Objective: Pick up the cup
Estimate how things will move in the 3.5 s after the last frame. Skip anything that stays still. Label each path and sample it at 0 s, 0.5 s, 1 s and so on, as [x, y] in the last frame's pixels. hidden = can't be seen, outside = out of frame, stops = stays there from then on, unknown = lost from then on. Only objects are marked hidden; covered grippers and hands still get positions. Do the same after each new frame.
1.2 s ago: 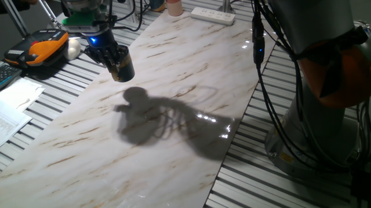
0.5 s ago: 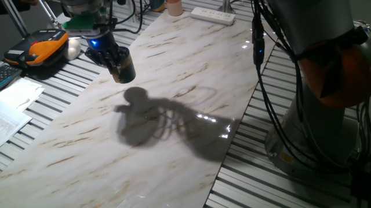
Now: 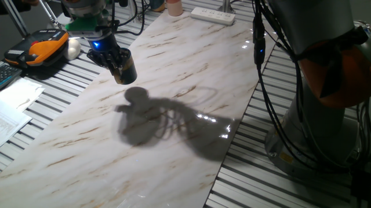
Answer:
dark green cup with yellow band: [123, 68] [124, 69] [124, 68] [124, 69] [124, 71] [125, 74] [122, 90] [119, 102]

